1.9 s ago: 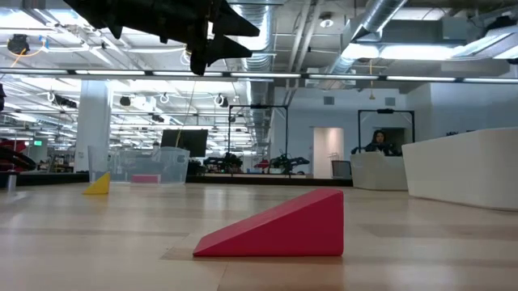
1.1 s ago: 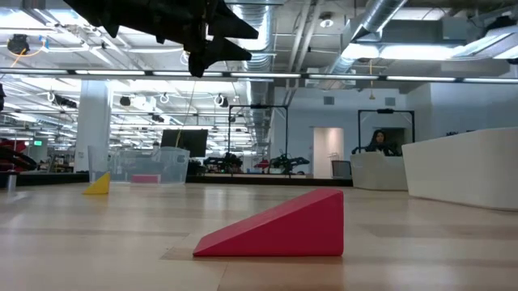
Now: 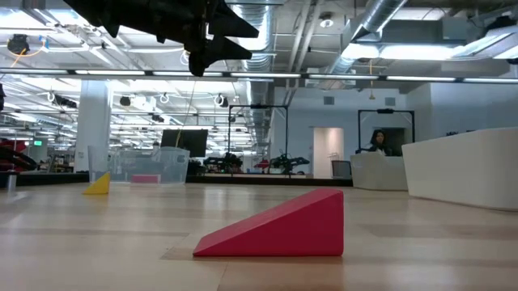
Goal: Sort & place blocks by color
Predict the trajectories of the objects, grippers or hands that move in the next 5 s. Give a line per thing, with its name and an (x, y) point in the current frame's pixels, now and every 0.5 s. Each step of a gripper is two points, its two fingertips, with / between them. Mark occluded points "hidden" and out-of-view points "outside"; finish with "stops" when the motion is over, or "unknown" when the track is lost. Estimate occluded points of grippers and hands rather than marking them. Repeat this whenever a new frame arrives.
small pink block: hidden (413, 86) (379, 70) (323, 42) (289, 21) (289, 20) (290, 17) (287, 28) (251, 53) (195, 104) (170, 138)
robot's left gripper: (253, 55)/(259, 36) (255, 47)/(260, 31) (255, 22)/(259, 8) (242, 26)/(244, 19) (262, 26)/(264, 32) (284, 8)/(294, 25) (299, 17)/(303, 25) (297, 28)/(299, 34) (260, 60)/(261, 65) (189, 115)/(192, 115) (163, 137)/(167, 138)
robot's right gripper: outside (515, 138)/(497, 145) (331, 65)/(330, 78) (290, 26)/(288, 42) (284, 9)/(283, 26) (284, 6)/(282, 23) (285, 4)/(283, 23) outside/(283, 33) outside/(284, 45) (290, 8)/(288, 52) (292, 30)/(292, 68)

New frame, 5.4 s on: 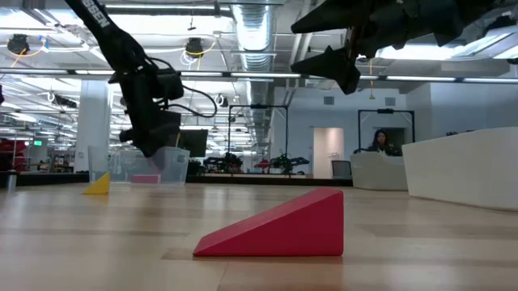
small pink block: (156, 161) (163, 175) stops
yellow triangular block: (99, 185) (99, 185) (99, 185) (99, 185) (99, 185) (99, 185) (99, 185) (99, 185) (99, 185) (112, 177) (135, 162)
robot's left gripper: (157, 169)/(161, 169) (156, 169)/(166, 170) (164, 104)/(172, 99) (155, 89)/(158, 77) (160, 94)/(159, 80) (159, 103)/(156, 91) (154, 133)/(148, 125) (118, 159)/(110, 158) (109, 172)/(102, 173) (103, 191)/(97, 193) (139, 167)/(137, 167)
robot's right gripper: (293, 32)/(293, 70) (292, 32)/(293, 70) (291, 33)/(293, 72) (288, 40)/(293, 76) (288, 40)/(293, 75) (288, 41)/(292, 75) (284, 54)/(291, 88) (284, 67)/(293, 98) (285, 64)/(293, 96) (284, 66)/(293, 97) (283, 71)/(294, 101)

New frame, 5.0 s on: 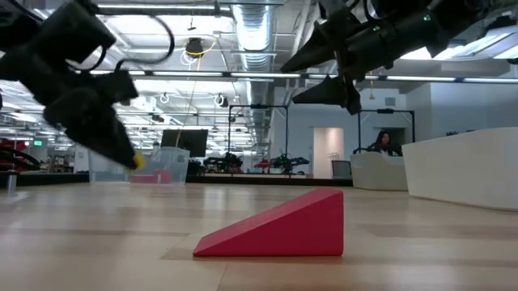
yellow triangular block: (135, 162) (192, 76) (235, 61) (278, 47) (295, 52) (295, 52) (295, 51) (295, 50) (294, 52) (293, 57) (295, 53)
robot's left gripper: (139, 167)/(137, 167) (198, 81)/(198, 76) (223, 45)/(223, 41) (284, 54)/(285, 52) (297, 59)/(299, 59) (298, 56)/(299, 56) (299, 55)/(300, 54) (298, 54)/(299, 54) (298, 53)/(299, 54) (295, 62)/(296, 63) (289, 67)/(293, 69)
robot's right gripper: (283, 71)/(294, 101) (287, 25)/(292, 57) outside/(299, 12) (324, 6)/(317, 48) (321, 22)/(317, 63) (315, 33)/(315, 74) (307, 10)/(305, 65) (288, 32)/(295, 84) (274, 18)/(268, 73) (271, 36)/(268, 65) (272, 33)/(268, 63)

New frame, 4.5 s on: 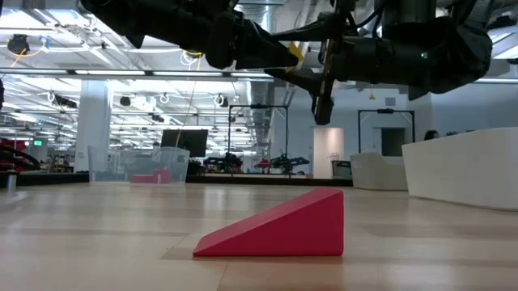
yellow triangular block: (293, 57) (295, 53) (318, 60) (412, 83) (502, 99) hidden hidden hidden hidden hidden hidden
robot's left gripper: (295, 62)/(296, 63) (289, 67)/(293, 69) (256, 29)/(257, 25) (250, 35)/(253, 27) (254, 26)/(257, 16) (250, 46)/(249, 33) (197, 85)/(179, 74) (39, 137)/outside outside outside outside
robot's right gripper: (271, 36)/(268, 65) (272, 33)/(268, 63) (282, 37)/(279, 68) (384, 73)/(392, 98) (494, 135)/(508, 144) (476, 137)/(489, 146) (394, 39)/(391, 72) (351, 58)/(348, 88) (336, 31)/(334, 67) (330, 28)/(329, 63) (327, 22)/(326, 59)

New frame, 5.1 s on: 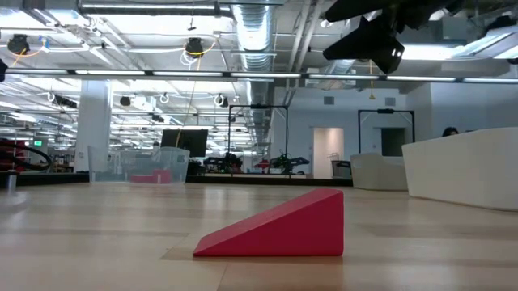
red cube block: hidden (75, 146) (193, 50) (242, 20) (266, 36) (311, 65) (414, 112) hidden hidden hidden hidden
pink wedge block: (282, 228) (282, 228) (282, 228) (282, 228) (282, 228) (282, 228) (282, 228) (282, 228) (283, 227) (285, 225) (278, 186)
robot's left gripper: outside outside (219, 49)/(216, 51) (251, 38)/(251, 38) (252, 38)/(254, 36) (227, 39)/(227, 21) (276, 97)/(276, 72) (276, 143)/(273, 126) (260, 143)/(235, 125) (300, 221)/(303, 254) (303, 223)/(304, 232)
robot's right gripper: (327, 21)/(326, 58) (326, 20)/(326, 57) (263, 7)/(264, 57) outside/(234, 42) outside/(239, 18) (290, 59)/(294, 72) (411, 122)/(422, 122) (409, 151)/(425, 149) (401, 146)/(420, 144) (392, 124)/(414, 128) (378, 102)/(396, 110)

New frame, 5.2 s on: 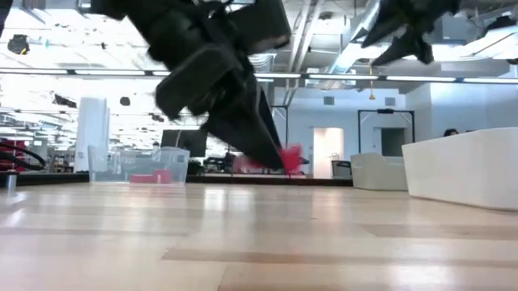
pink wedge block: (272, 160) (181, 107) (151, 138) (145, 164) (143, 175) stops
robot's left gripper: (284, 174)/(283, 179) (190, 110)/(193, 110) (151, 144)/(155, 144) (147, 161)/(155, 162) (158, 141)/(168, 137) (150, 31)/(150, 27) outside outside outside (126, 5)/(126, 5) (124, 5)/(124, 5)
robot's right gripper: (360, 58)/(372, 74) outside/(381, 14) (367, 2)/(369, 26) (359, 5)/(362, 29) outside/(361, 9) outside outside outside (419, 6)/(419, 6) (421, 19)/(421, 19) (408, 58)/(408, 58)

